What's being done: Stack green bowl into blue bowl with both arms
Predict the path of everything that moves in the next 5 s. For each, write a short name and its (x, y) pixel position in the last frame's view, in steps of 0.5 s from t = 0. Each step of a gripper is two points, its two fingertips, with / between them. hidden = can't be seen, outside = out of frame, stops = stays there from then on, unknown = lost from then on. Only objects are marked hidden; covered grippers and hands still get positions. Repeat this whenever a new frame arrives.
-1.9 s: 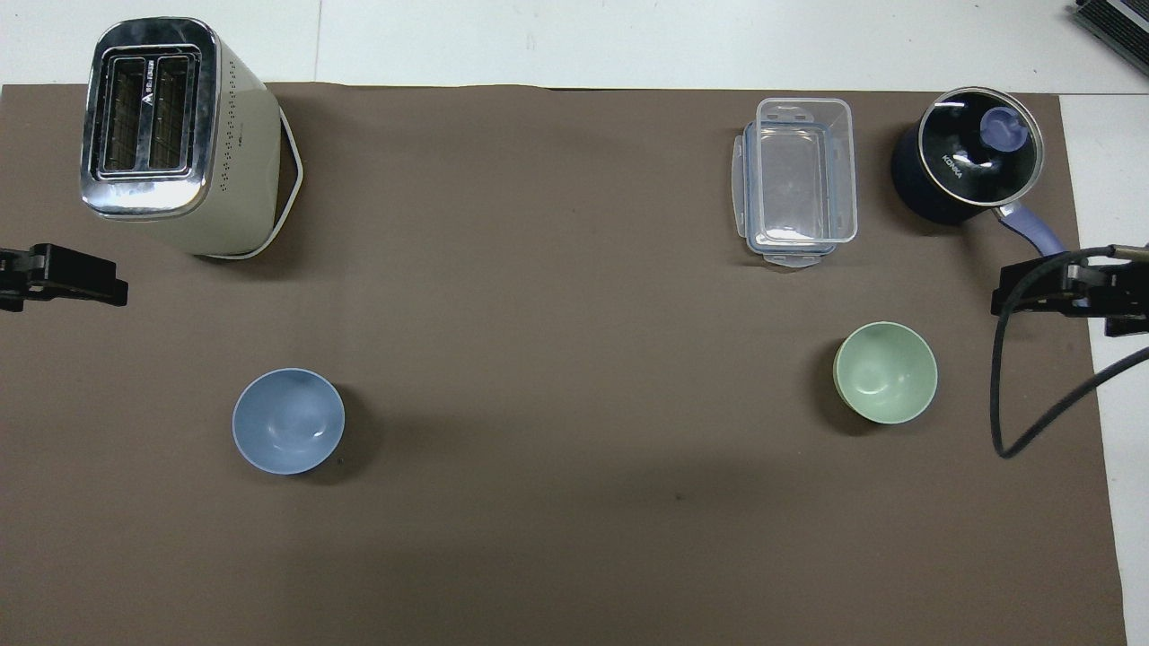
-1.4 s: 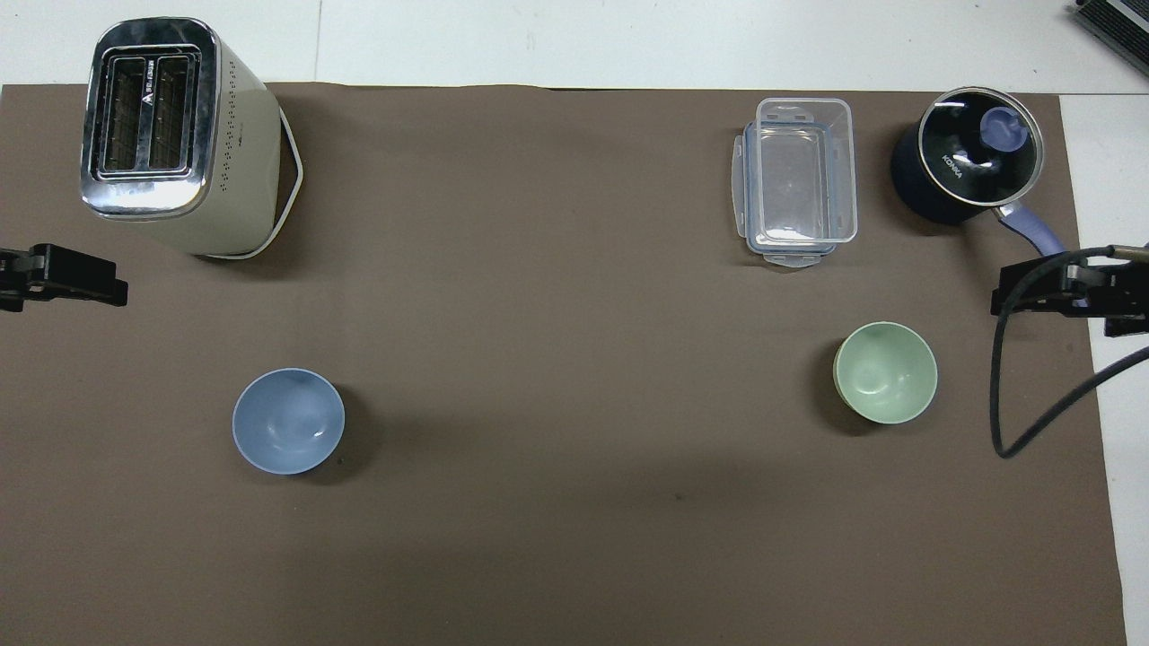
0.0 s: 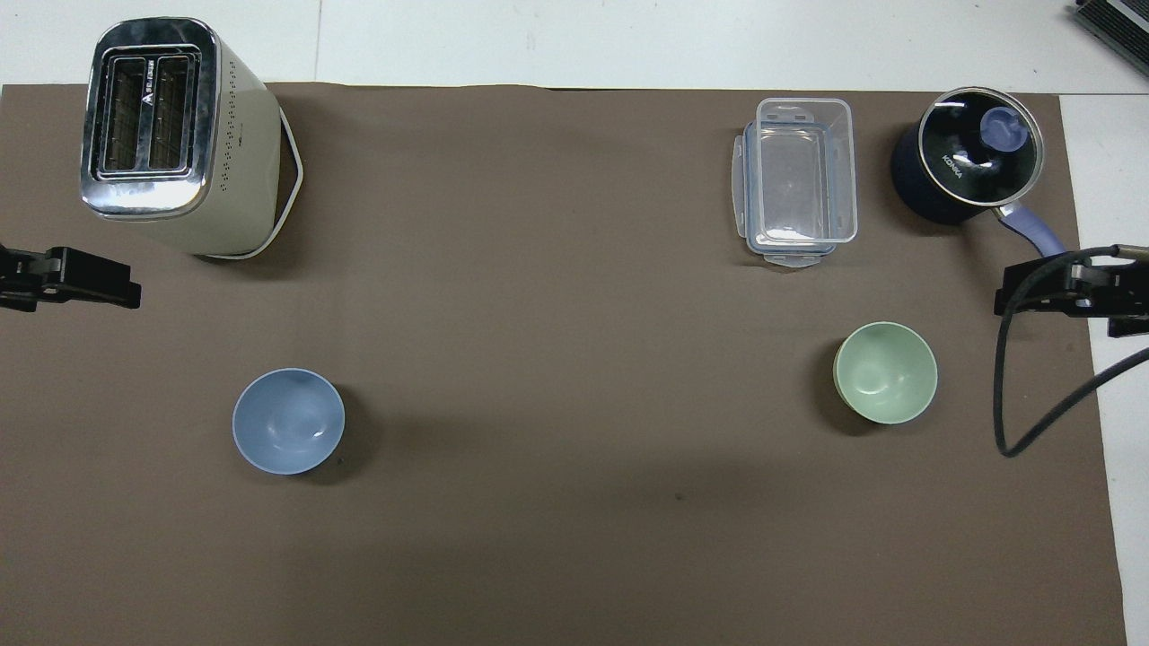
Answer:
blue bowl: (289, 422) (289, 422) (289, 422) (289, 422) (289, 422) (288, 414) (285, 390) (318, 376) (397, 383) (531, 410) (568, 434)
robot's left gripper: (130, 299)/(34, 301) (143, 319)/(49, 319) (178, 337)/(96, 335) (229, 365)/(156, 361) (268, 396)/(203, 392) (264, 404)/(233, 402) (247, 392)/(243, 392) (276, 366)/(272, 366) (389, 378)/(385, 377) (501, 406)/(497, 405) (533, 433)/(528, 432)
robot's right gripper: (1110, 324)/(1001, 305) (1110, 324)/(1001, 305) (1110, 324)/(1002, 305) (1123, 316)/(1015, 295) (1123, 317)/(1015, 296) (1123, 317)/(1015, 296) (1123, 317)/(1015, 296) (1123, 317)/(1015, 296) (1137, 316)/(1029, 297) stops

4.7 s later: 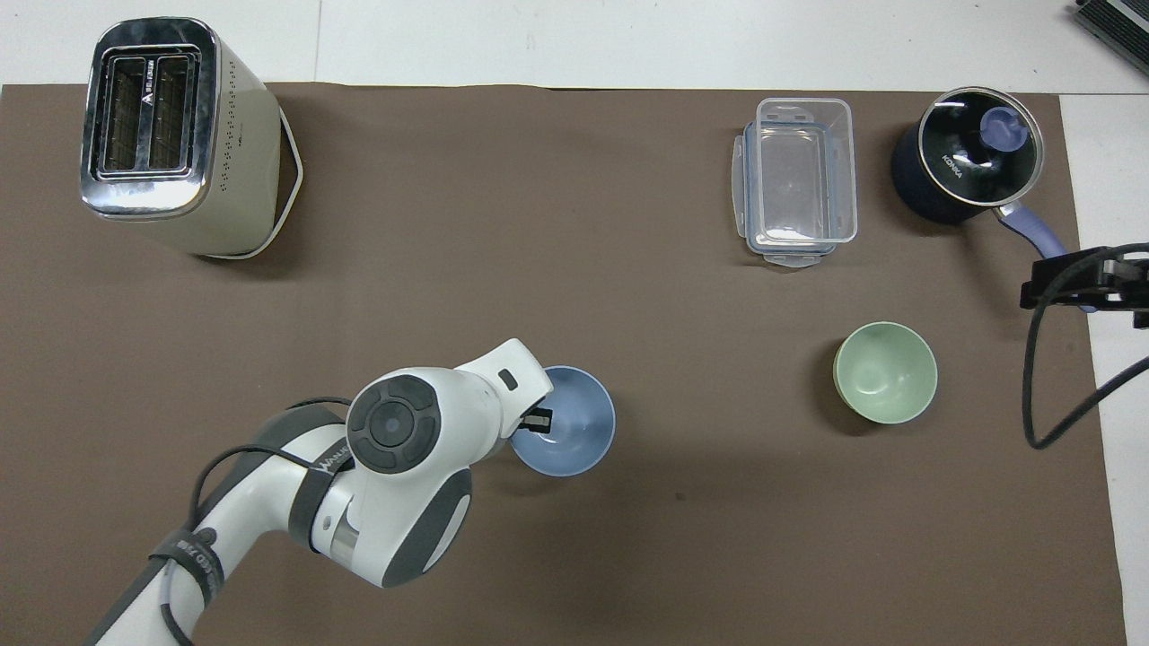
blue bowl: (562, 420) (572, 445) stops
green bowl: (885, 373) (885, 373) (885, 373) (885, 373) (885, 373) (885, 373) (884, 373) (884, 373) (871, 381) (787, 400) (650, 417)
robot's left gripper: (527, 421)/(523, 420) (538, 434)/(516, 431) (502, 379)/(435, 381) (403, 335)/(331, 337) (249, 303)/(167, 297) (177, 308)/(82, 300) (164, 309)/(68, 300) stops
robot's right gripper: (1135, 316)/(1027, 298) (1135, 317)/(1027, 299) (1115, 303)/(1015, 290) (1029, 324)/(949, 316) (979, 351)/(911, 347) (969, 367)/(905, 366) (952, 381)/(900, 382) (921, 377)/(918, 377) (928, 383)/(925, 383) (841, 397)/(838, 397) (706, 418)/(702, 418)

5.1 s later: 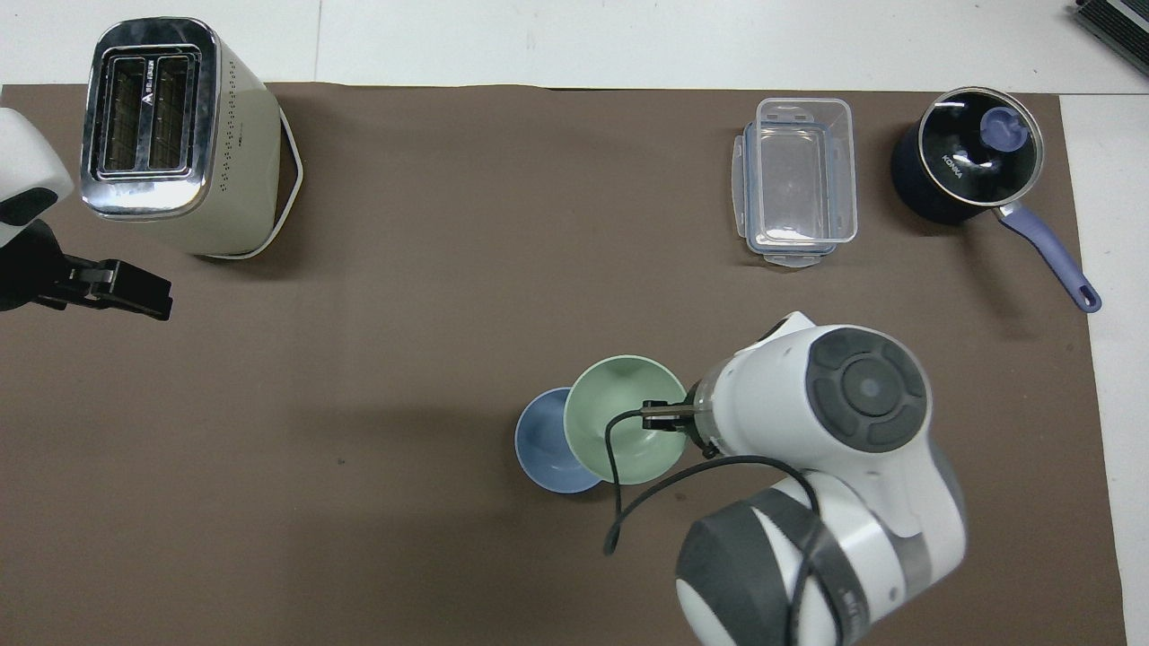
green bowl: (627, 420) (574, 438) (571, 452) (569, 447) stops
robot's right gripper: (684, 423)/(680, 423) (628, 444)/(625, 444) (626, 459)/(623, 458) (620, 453)/(617, 453) (617, 448)/(613, 447) (626, 443)/(600, 441) (695, 410)/(630, 400) (887, 338)/(806, 325) (1068, 284)/(966, 270) (1128, 293)/(1018, 277) (1126, 287)/(1015, 274)

